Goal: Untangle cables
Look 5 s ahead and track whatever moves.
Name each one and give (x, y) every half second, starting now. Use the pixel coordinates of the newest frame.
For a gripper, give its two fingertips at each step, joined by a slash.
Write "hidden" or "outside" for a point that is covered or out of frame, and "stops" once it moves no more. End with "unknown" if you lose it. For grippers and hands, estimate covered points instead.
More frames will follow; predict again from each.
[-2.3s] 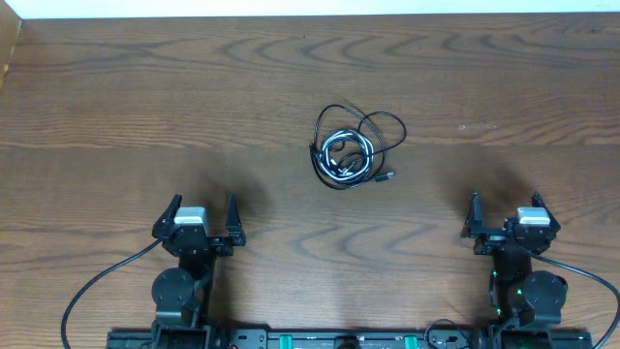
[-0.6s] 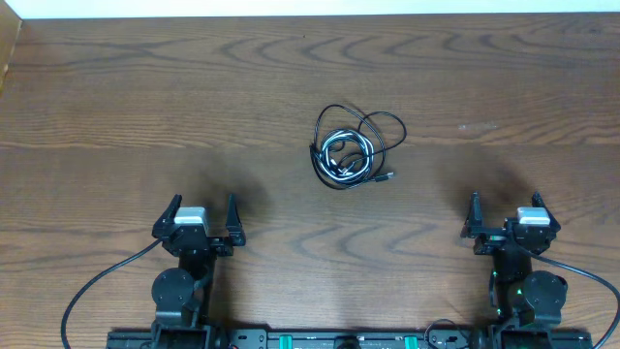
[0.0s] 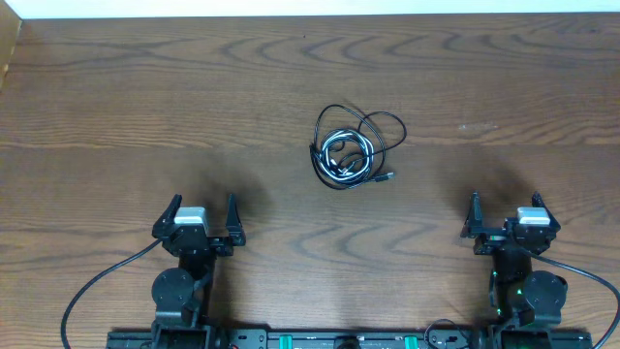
left gripper: (178, 195)/(232, 194) (178, 195)/(232, 194) (178, 195)/(232, 194) (178, 195)/(232, 194) (181, 194)/(234, 194) (185, 194)/(238, 195) (195, 187)/(248, 192) (203, 173)/(255, 180) (252, 178)/(278, 183) (249, 166)/(281, 170) (211, 143)/(256, 146)

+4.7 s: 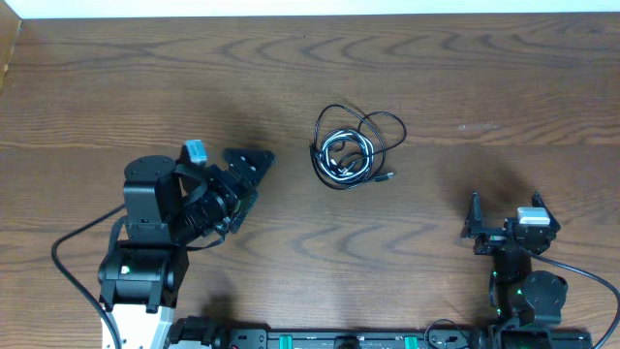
black cable: (355, 148) (355, 148) (355, 148) (355, 148) (355, 148) (355, 148) (356, 148) (357, 150) (355, 153) (362, 129) (350, 139)
white cable: (347, 156) (347, 156) (347, 156) (347, 156) (347, 156) (346, 155) (344, 155) (342, 158) (341, 161) (345, 140) (335, 151)
left gripper: (227, 152)/(273, 156) (201, 137)/(245, 139) (256, 130)/(285, 146) (294, 128)/(312, 148) (311, 135)/(329, 157) (321, 141)/(336, 163) (325, 146)/(336, 161) (328, 150)/(333, 158) (325, 153)/(330, 160) (325, 133)/(331, 140) (326, 141)/(332, 149)

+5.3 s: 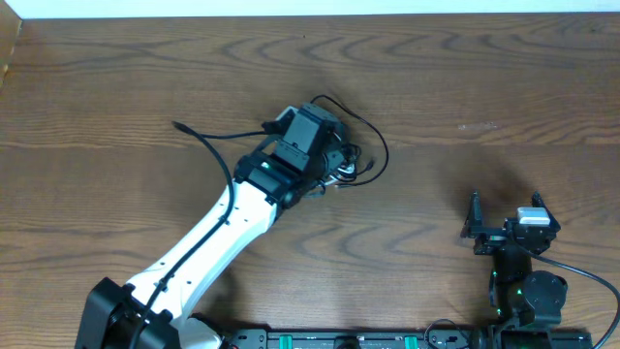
black cable: (343, 145) (349, 150) (355, 155) (359, 159) stops
white cable: (329, 157) (340, 164) (350, 170) (358, 175) stops
left gripper: (327, 146)/(333, 154) (338, 155)/(345, 163) (350, 164)/(356, 171) (357, 169)/(367, 180) (341, 167)/(359, 188) (325, 163)/(343, 187) (309, 164)/(328, 188) (290, 172)/(309, 196) (262, 191)/(280, 214) (265, 190)/(283, 213) (274, 185)/(292, 208)
right gripper: (476, 192)/(536, 192) (460, 199)/(501, 197) (445, 206)/(467, 202) (429, 215)/(437, 209) (420, 225)/(430, 217) (416, 224)/(423, 216) (411, 217)/(415, 210) (404, 208)/(407, 202) (393, 199)/(397, 194) (376, 193)/(383, 182) (361, 189)/(369, 173)

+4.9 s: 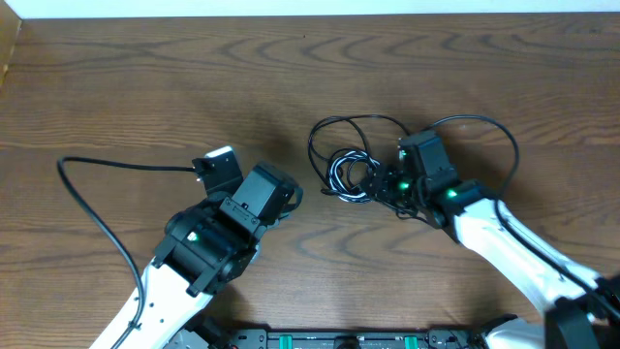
black cable: (359, 159) (356, 158) (352, 157) (348, 168) (350, 175) (354, 181) (354, 181) (360, 180) (366, 178) (362, 177) (360, 177)
white cable: (358, 175) (356, 176) (353, 176) (354, 190) (358, 194) (362, 195) (362, 195) (364, 198) (366, 201) (359, 205) (354, 207)
left gripper: (273, 185)/(292, 208) (275, 184)/(294, 207) (278, 183)/(296, 205) (278, 182)/(296, 205) (286, 182)/(305, 205) (296, 182)/(316, 207) (328, 174)/(347, 197) (339, 178)/(353, 199) (345, 183)/(354, 202) (343, 186)/(349, 200) (335, 187)/(340, 196)
right gripper: (361, 189)/(370, 173) (360, 188)/(367, 175) (360, 186)/(364, 178) (366, 195)/(369, 188) (371, 198)/(374, 191) (377, 199)/(379, 192) (377, 199)/(379, 192) (380, 201)/(382, 193) (386, 203)/(388, 194) (394, 198)/(398, 190) (382, 210)/(386, 194)

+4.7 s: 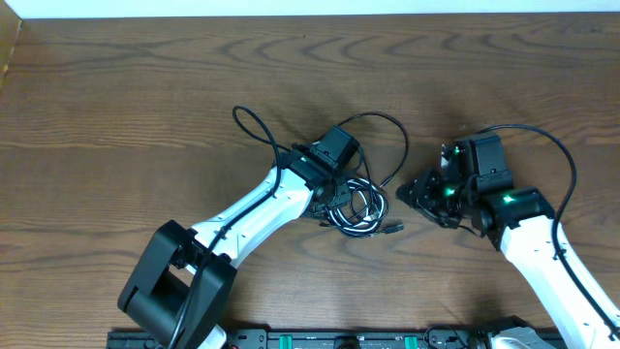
white cable: (356, 207) (353, 207) (352, 207) (352, 207) (353, 208) (352, 208) (352, 206) (361, 192) (367, 191) (372, 216) (368, 217)
left gripper: (342, 188)/(347, 199) (330, 186)/(335, 194) (316, 185)/(321, 191) (316, 185)/(321, 191) (316, 185)/(321, 191) (316, 185)/(321, 191) (317, 185)/(322, 191) (321, 182)/(326, 189) stops
right gripper: (396, 196)/(400, 188) (373, 219)/(376, 199) (362, 230)/(370, 206) (360, 227)/(369, 205) (358, 223)/(368, 205) (358, 219)/(365, 207) (357, 214)/(362, 206) (371, 202)/(375, 195) (380, 201)/(383, 193) (387, 218)/(391, 207) (386, 227)/(392, 207)

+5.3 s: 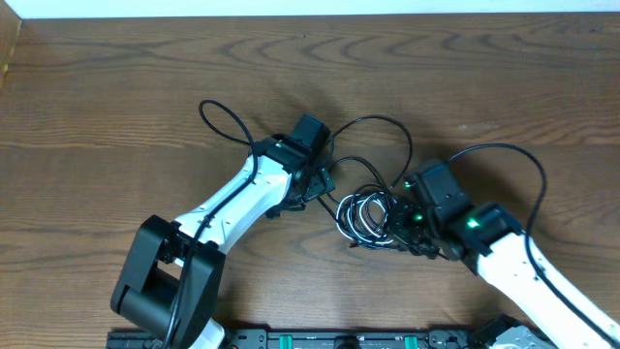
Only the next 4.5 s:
white cable: (366, 218) (366, 218) (366, 218) (366, 218) (369, 220) (368, 215) (366, 206) (370, 205) (375, 208) (377, 210)
left gripper: (325, 181)/(329, 188) (325, 181)/(329, 188) (325, 181)/(329, 188) (325, 181)/(329, 188) (325, 181)/(329, 188) (325, 181)/(329, 188) (325, 181)/(329, 188) (326, 179)/(332, 190) (343, 176)/(344, 199) (368, 184)/(365, 214)
right gripper: (386, 232)/(393, 207) (384, 231)/(392, 207) (382, 229)/(391, 207) (380, 230)/(389, 209) (380, 230)/(387, 216) (384, 219)/(387, 211) (387, 203)/(389, 195) (388, 201)/(390, 193) (394, 199)/(396, 192) (397, 199)/(399, 191)

